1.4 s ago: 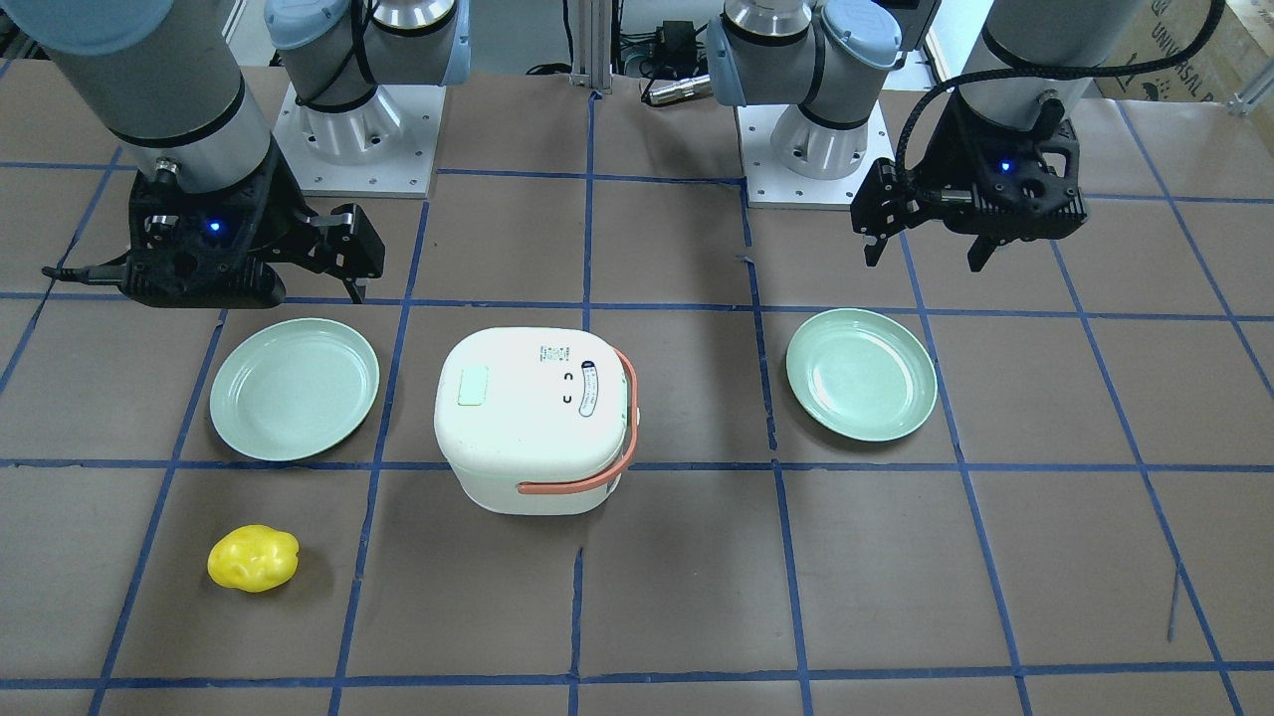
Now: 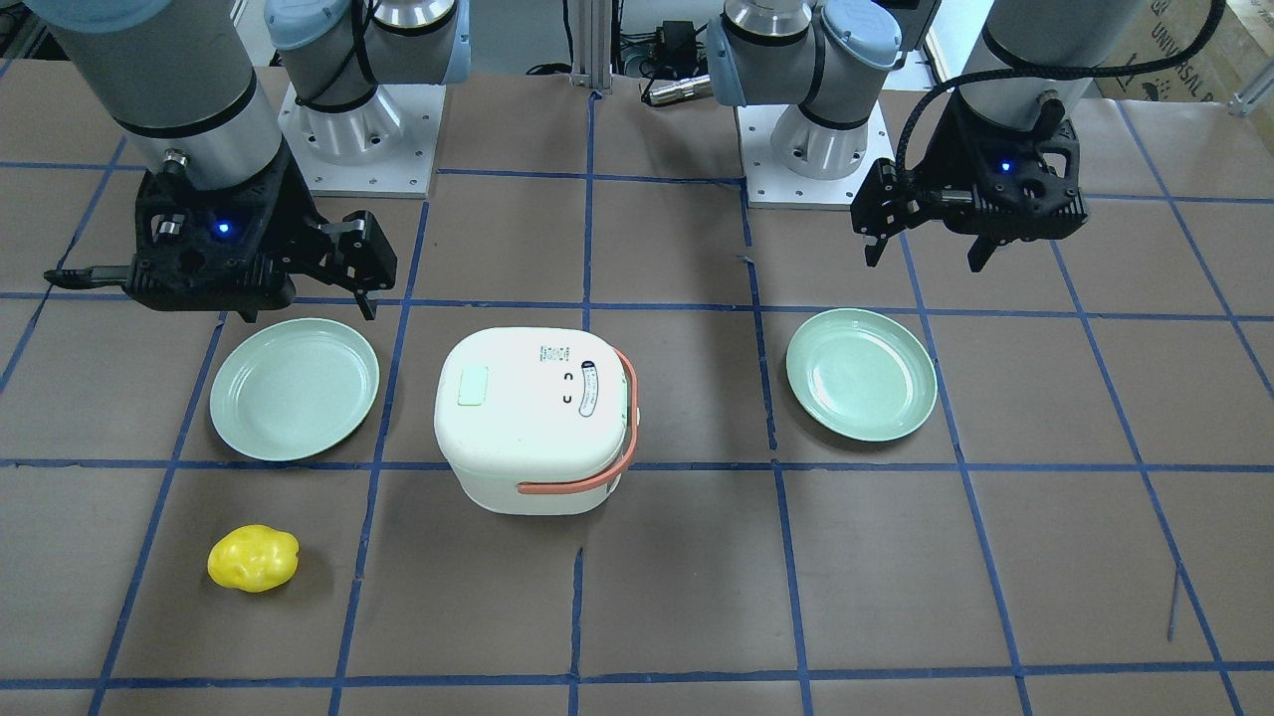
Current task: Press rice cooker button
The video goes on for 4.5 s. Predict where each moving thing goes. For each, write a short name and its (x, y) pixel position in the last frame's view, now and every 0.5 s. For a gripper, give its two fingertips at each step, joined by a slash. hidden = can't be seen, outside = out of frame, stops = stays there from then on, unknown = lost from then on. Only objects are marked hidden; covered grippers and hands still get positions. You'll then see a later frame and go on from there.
white rice cooker lid: (534, 402) (534, 402) (534, 402) (534, 402) (534, 402) (534, 402) (534, 402) (544, 389) (563, 368) (575, 354)
robot's right gripper: (368, 311)/(258, 316) (432, 328)/(328, 337) (452, 369)/(414, 373) (447, 386)/(446, 386) (456, 390)/(456, 390) (465, 388)/(465, 388) (469, 390)/(468, 390) (470, 396)/(470, 396) (464, 363)/(452, 365) (370, 321)/(267, 325)

